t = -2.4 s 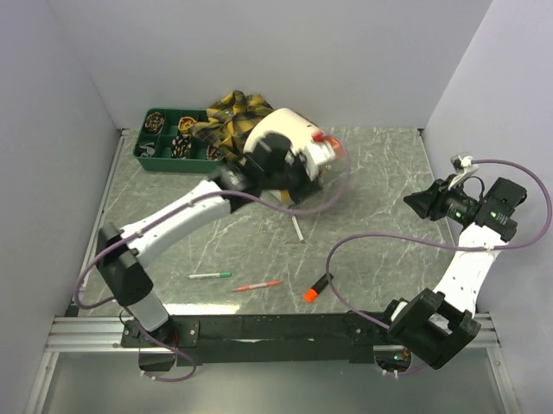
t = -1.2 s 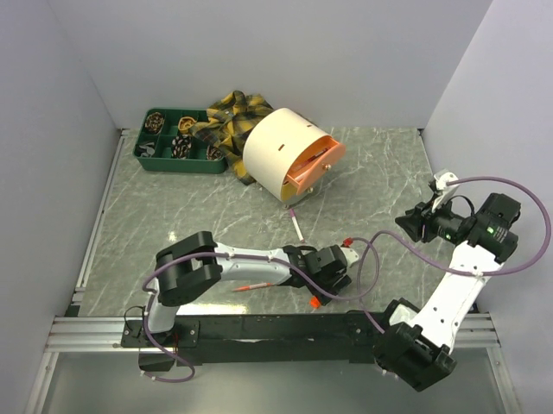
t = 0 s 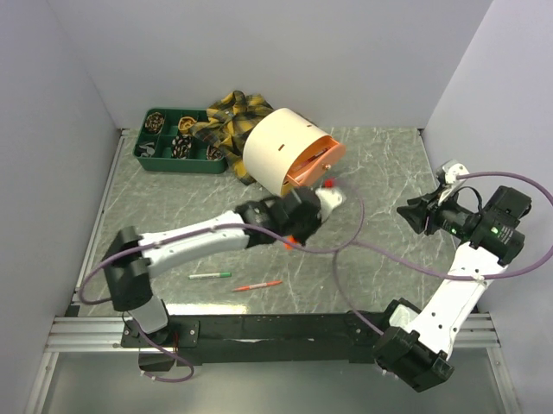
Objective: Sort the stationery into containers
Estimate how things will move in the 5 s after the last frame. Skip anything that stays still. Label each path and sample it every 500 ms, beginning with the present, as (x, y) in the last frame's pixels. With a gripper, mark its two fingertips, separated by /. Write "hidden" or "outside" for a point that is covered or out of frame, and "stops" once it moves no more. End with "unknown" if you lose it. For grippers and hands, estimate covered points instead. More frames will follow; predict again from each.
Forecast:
orange and black highlighter: (298, 232) (309, 162) hidden (313, 160) stops
white marker with green cap: (210, 276) (210, 276) (210, 276) (210, 276) (210, 276) hidden hidden hidden hidden hidden (251, 216)
robot's left gripper: (312, 229)/(315, 232) (320, 139)/(323, 143) (330, 135)/(333, 138) (325, 124)/(340, 143) (263, 177)/(276, 208) (219, 273)/(221, 296) (211, 272)/(212, 293) (209, 268)/(209, 288) (211, 271)/(210, 287) (215, 276)/(215, 276) (247, 215)/(247, 215)
robot's right gripper: (398, 207)/(407, 201) (403, 198)/(411, 194) (402, 201)/(410, 197) (402, 202)/(410, 198) (398, 209)/(406, 205) (395, 219)/(403, 214) (396, 217)/(404, 213) (397, 217)/(404, 213) (396, 217)/(404, 213) (396, 217)/(403, 213) (399, 210)/(405, 207)

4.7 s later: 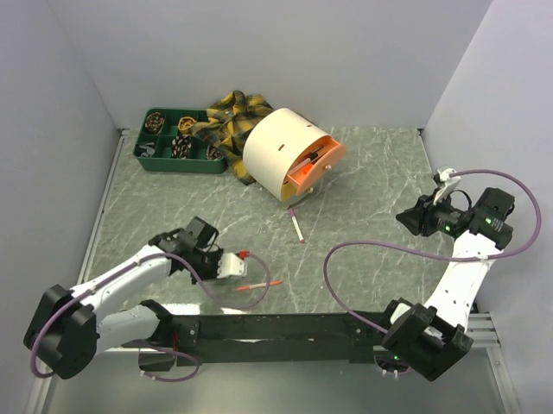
white marker with green cap: hidden (272, 230) (315, 260) (315, 260) (315, 260) (316, 259) (317, 258) (316, 259) (315, 253) (318, 161) (309, 149)
robot's left gripper: (215, 277)/(215, 277) (270, 183)/(270, 183) (281, 175)/(283, 195) (303, 247)/(293, 267) (321, 246)/(315, 257) (316, 254)/(312, 264) (317, 256)/(315, 260) (317, 259)/(316, 261) (313, 254)/(312, 256) (312, 158)/(312, 160) (308, 154)/(309, 156)
robot's right gripper: (397, 215)/(404, 212) (398, 209)/(405, 206) (395, 215)/(402, 211) (394, 218)/(401, 214) (391, 225)/(398, 221) stops

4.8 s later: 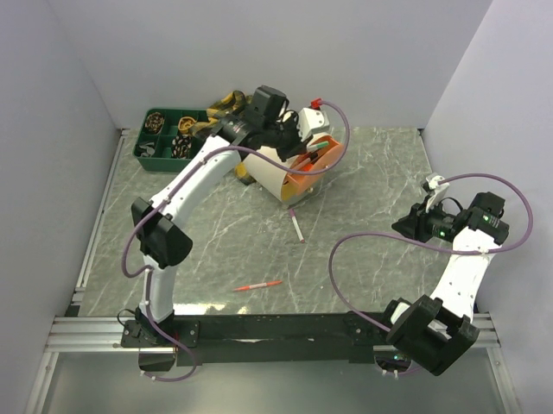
white marker with pink cap: (296, 225) (296, 225) (296, 225) hidden hidden hidden (297, 236) (309, 258) hidden (326, 151) (317, 155)
robot's left gripper: (306, 150)/(307, 152) (308, 144)/(313, 154) (281, 168)/(283, 198) (290, 230)/(272, 248) (305, 237)/(291, 245) (301, 237)/(292, 242) (303, 242)/(300, 244) (322, 266)/(320, 268) (342, 194)/(341, 197) (332, 144)/(333, 147) (329, 129)/(336, 144)
robot's right gripper: (392, 225)/(398, 221) (393, 224)/(398, 221) (393, 224)/(399, 220) (393, 225)/(398, 221) (389, 235)/(393, 231) (388, 236)/(391, 232) (387, 239)/(391, 235) (391, 239)/(394, 235) (393, 234)/(396, 230) (395, 228)/(398, 224) (395, 228)/(398, 225)

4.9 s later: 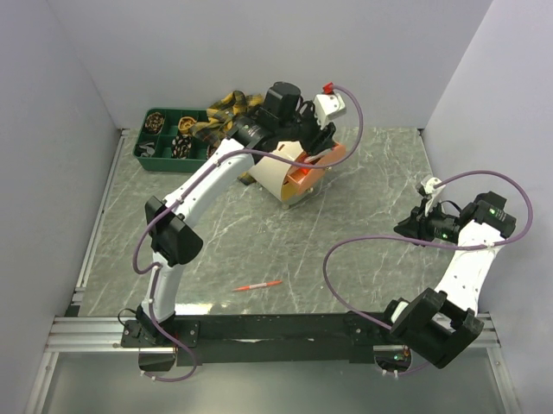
white marker with pink cap: (319, 154) (306, 160) stops
thin orange pen: (257, 285) (257, 285) (257, 285) (257, 285) (259, 284) (260, 281) (265, 256) (253, 248) (239, 229) (234, 222) (233, 218)
robot's left gripper: (329, 132)/(335, 145) (282, 152)/(293, 182) (244, 259)/(249, 277) (259, 280)/(263, 293) (260, 278)/(264, 288) (264, 284)/(264, 284) (272, 255)/(272, 256) (260, 245)/(260, 246) (244, 225)/(244, 225) (237, 216)/(238, 217) (238, 213)/(238, 214)
robot's right gripper: (395, 228)/(398, 225) (399, 226)/(405, 218) (389, 238)/(397, 227) (386, 245)/(396, 233) (386, 245)/(395, 234) (383, 233)/(392, 223) (370, 240)/(373, 229) (352, 271)/(353, 264) (327, 259)/(335, 258) (330, 296)/(338, 296) (321, 296)/(328, 297)

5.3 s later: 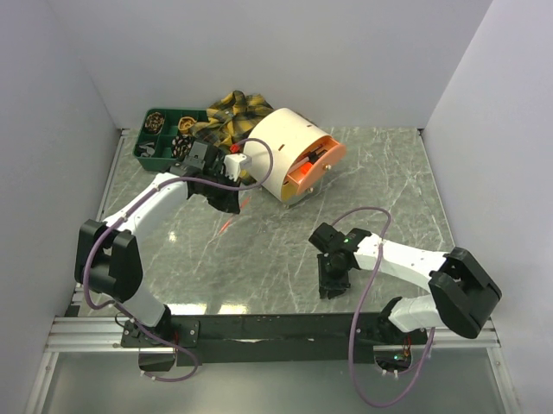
thin orange pen: (234, 216) (235, 214) (236, 213) (237, 212) (235, 212) (231, 216) (231, 220) (238, 228) (251, 254) (260, 253) (261, 249)
robot's left gripper: (239, 211)/(239, 211) (240, 207)/(240, 208) (242, 208)/(242, 208) (241, 209)/(241, 209) (239, 208)/(240, 208) (236, 212)/(236, 212) (233, 218)/(233, 218) (244, 223)/(244, 223) (257, 248)/(257, 248) (266, 247)/(266, 247) (268, 243)/(268, 243)
robot's right gripper: (321, 296)/(328, 297) (321, 289)/(329, 289) (328, 296)/(336, 296) (330, 299)/(335, 299) (330, 298)/(335, 298) (331, 298)/(333, 298) (317, 278)/(317, 278) (325, 234)/(325, 233) (332, 219)/(332, 219) (304, 212)/(304, 212) (294, 215)/(294, 215)

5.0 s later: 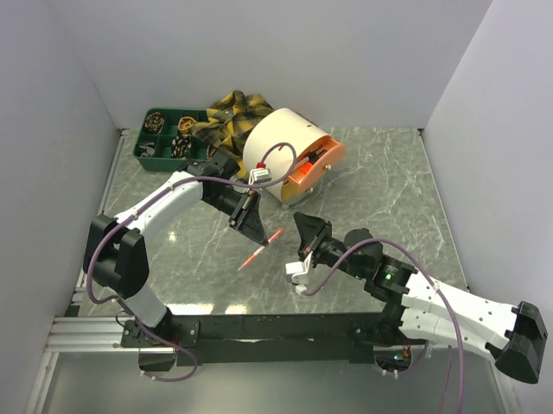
thin orange pen: (261, 249) (262, 248) (262, 247) (263, 247) (264, 244) (265, 241) (267, 236) (267, 230) (264, 225) (264, 217) (270, 194)
robot's left gripper: (268, 243)/(268, 243) (268, 242)/(268, 242) (269, 241)/(269, 241) (269, 241)/(269, 241) (270, 239)/(270, 239) (271, 234)/(271, 234) (273, 230)/(273, 230) (275, 226)/(275, 226) (271, 219)/(272, 218) (271, 218)/(271, 218) (273, 197)/(273, 197)
robot's right gripper: (294, 215)/(294, 215) (290, 215)/(290, 214) (290, 213)/(290, 212) (291, 215)/(291, 214) (290, 215)/(290, 214) (288, 213)/(287, 213) (289, 214)/(289, 214) (288, 208)/(288, 208) (292, 209)/(292, 209) (290, 209)/(288, 203) (333, 208)/(337, 194)

